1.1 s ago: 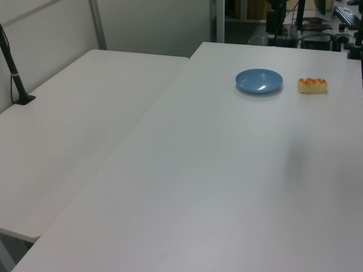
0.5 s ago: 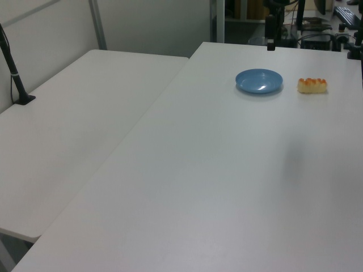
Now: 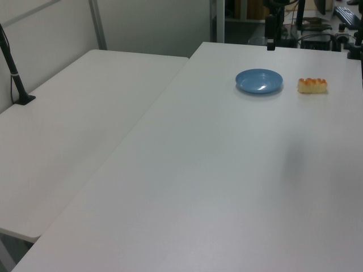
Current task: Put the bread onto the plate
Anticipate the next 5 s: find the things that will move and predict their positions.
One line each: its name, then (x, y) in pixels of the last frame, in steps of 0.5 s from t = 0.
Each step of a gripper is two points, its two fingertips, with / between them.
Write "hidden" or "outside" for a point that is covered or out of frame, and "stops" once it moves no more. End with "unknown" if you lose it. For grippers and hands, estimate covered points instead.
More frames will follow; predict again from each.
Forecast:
golden bread loaf: (313, 86) (313, 86) (313, 86) (313, 86) (313, 86) (312, 84) (299, 73) (272, 67) (258, 79) (256, 82) (256, 82)
gripper: (277, 40)/(271, 51) (289, 39)/(288, 47) (293, 59)/(294, 70) (308, 66)/(312, 77) (307, 79)/(311, 89) (310, 83)/(311, 86) (297, 68)/(297, 70) (267, 63)/(267, 65) (256, 75)/(255, 78) (256, 64)/(248, 74) (280, 32)/(271, 40)

